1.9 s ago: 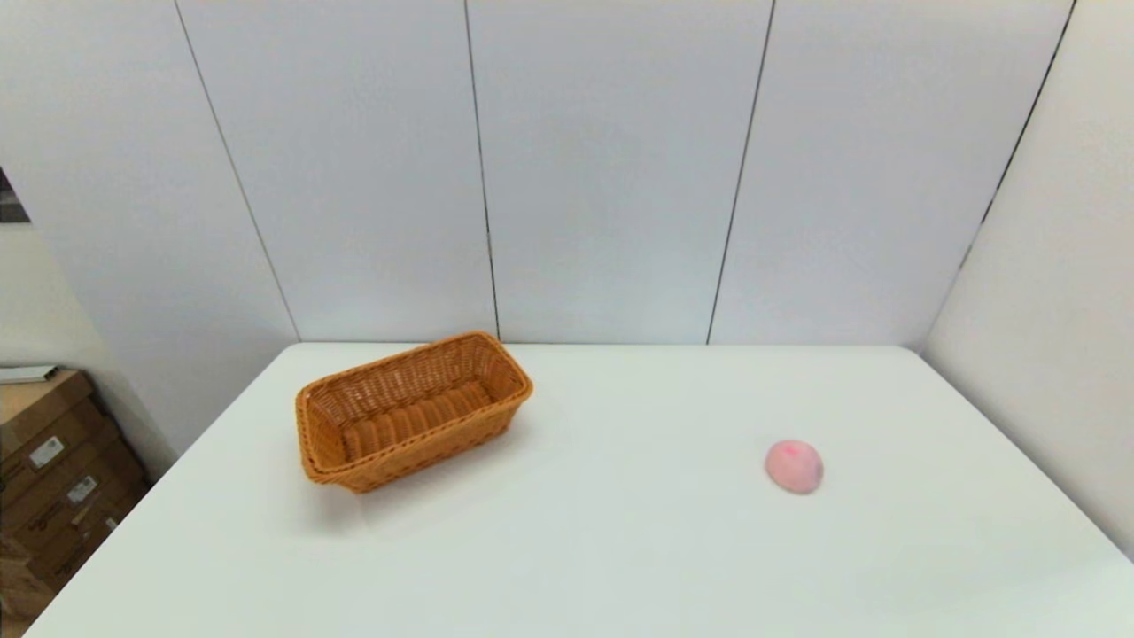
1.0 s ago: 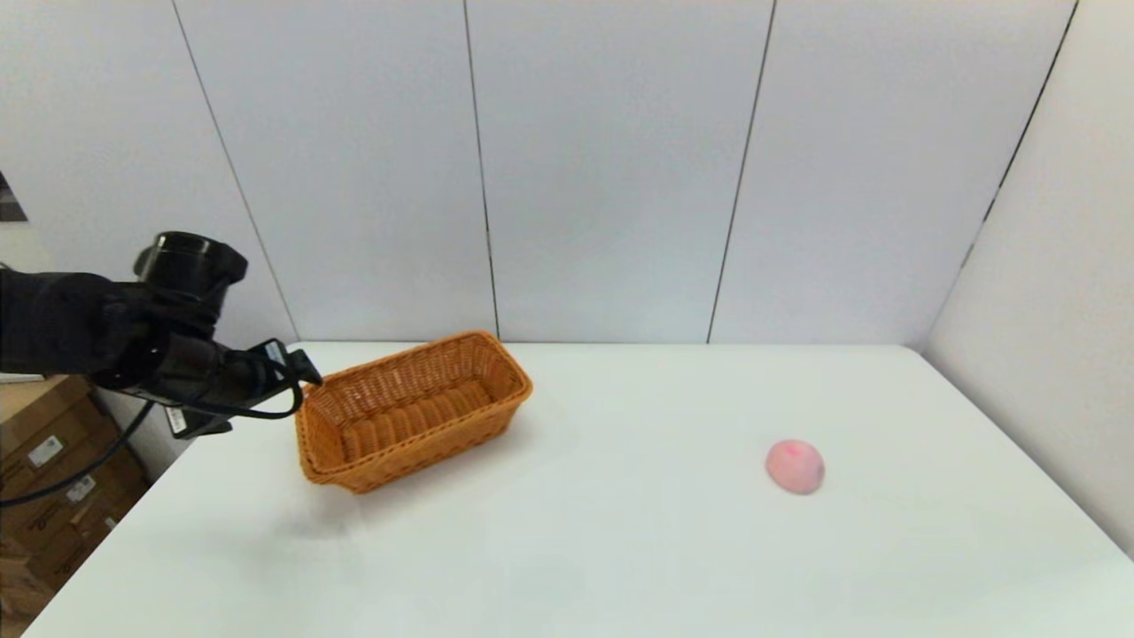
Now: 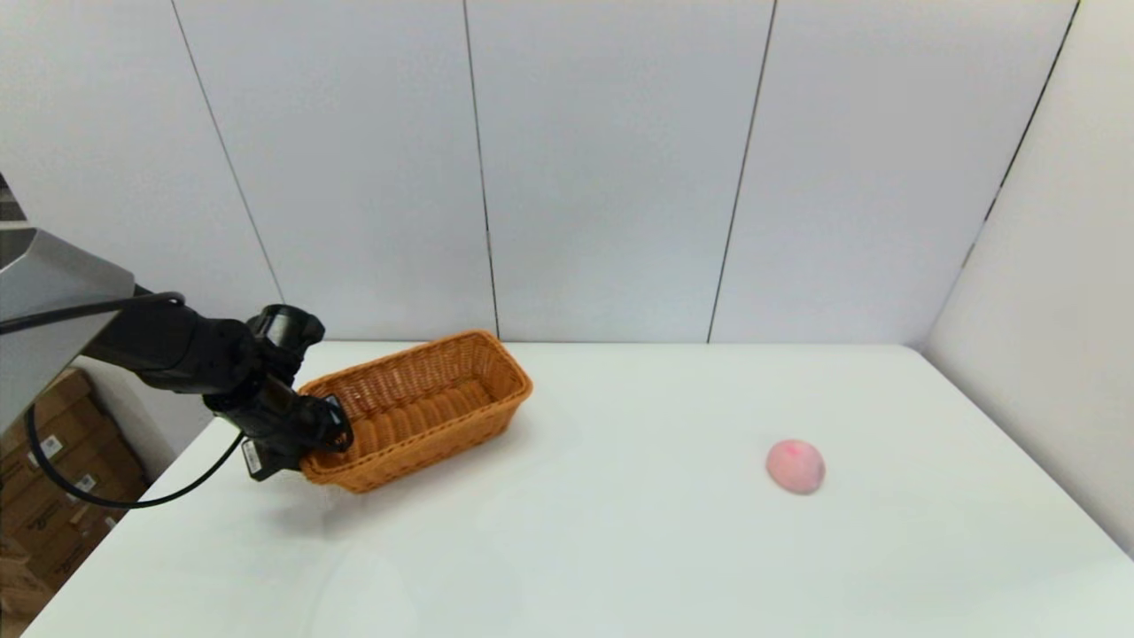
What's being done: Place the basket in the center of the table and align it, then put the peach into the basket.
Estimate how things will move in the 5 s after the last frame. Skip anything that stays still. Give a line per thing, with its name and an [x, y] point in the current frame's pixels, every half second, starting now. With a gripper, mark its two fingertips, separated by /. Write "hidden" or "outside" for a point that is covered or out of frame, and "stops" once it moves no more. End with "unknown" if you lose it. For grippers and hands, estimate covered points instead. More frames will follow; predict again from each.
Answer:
brown wicker basket: [415, 411] [432, 406] [500, 417] [593, 436] [622, 479] [627, 498] stops
robot's left gripper: [319, 461]/[340, 448] [342, 454]/[351, 448] [378, 433]/[386, 426] [485, 460]/[494, 455] [504, 502]/[525, 495] [478, 497]/[532, 484] [319, 416]/[395, 397] [81, 472]/[202, 450] outside/[57, 608] outside outside

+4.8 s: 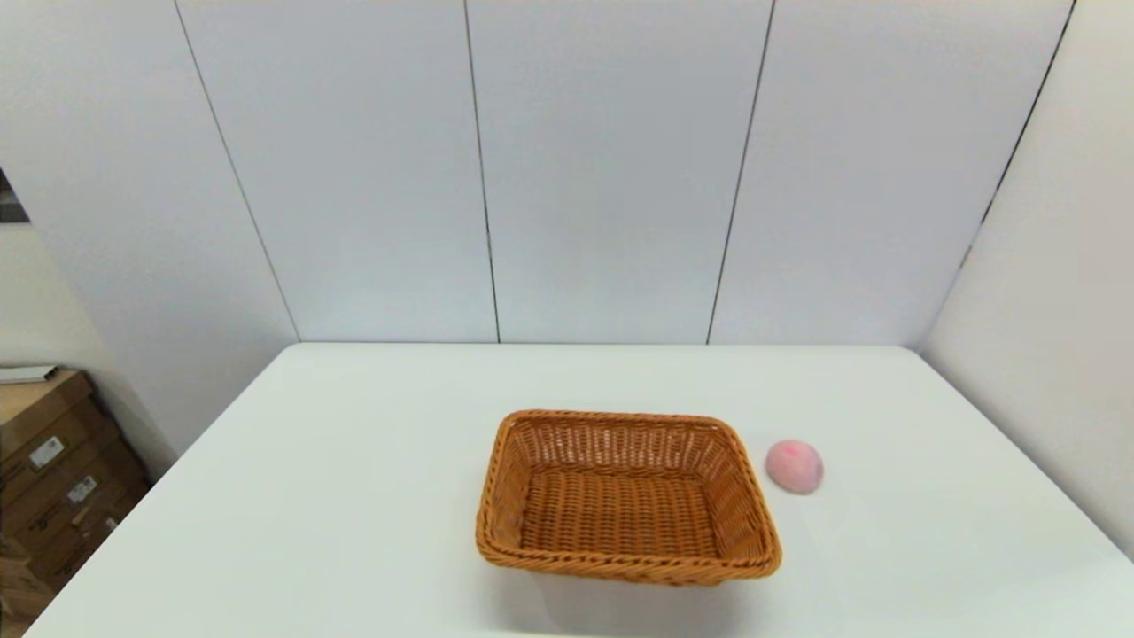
pink peach: [794, 466] [794, 466] [794, 466] [794, 466] [794, 466] [794, 466] [794, 465] [793, 458] [799, 435] [785, 419] [700, 448]
robot's right gripper: outside outside outside [1107, 523]/outside [873, 452]/[970, 465] [787, 450]/[865, 459] [771, 464]/[833, 471] [785, 463]/[787, 464] [795, 434]/[798, 434] [788, 423]/[791, 423] [698, 452]/[701, 452]

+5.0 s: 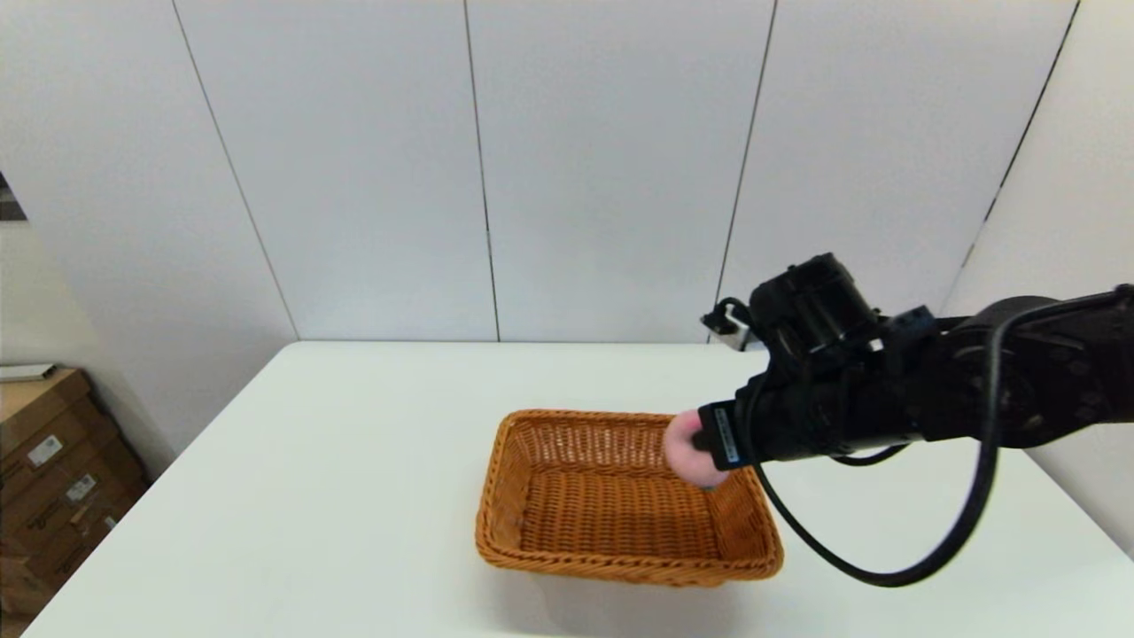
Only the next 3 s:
pink peach: [700, 448] [653, 490] [657, 510] stops
robot's right gripper: [698, 452]/[701, 452] [648, 469]/[685, 461] [736, 400]/[796, 403] [855, 374]/[935, 389] [1010, 479]/[1103, 487] outside outside

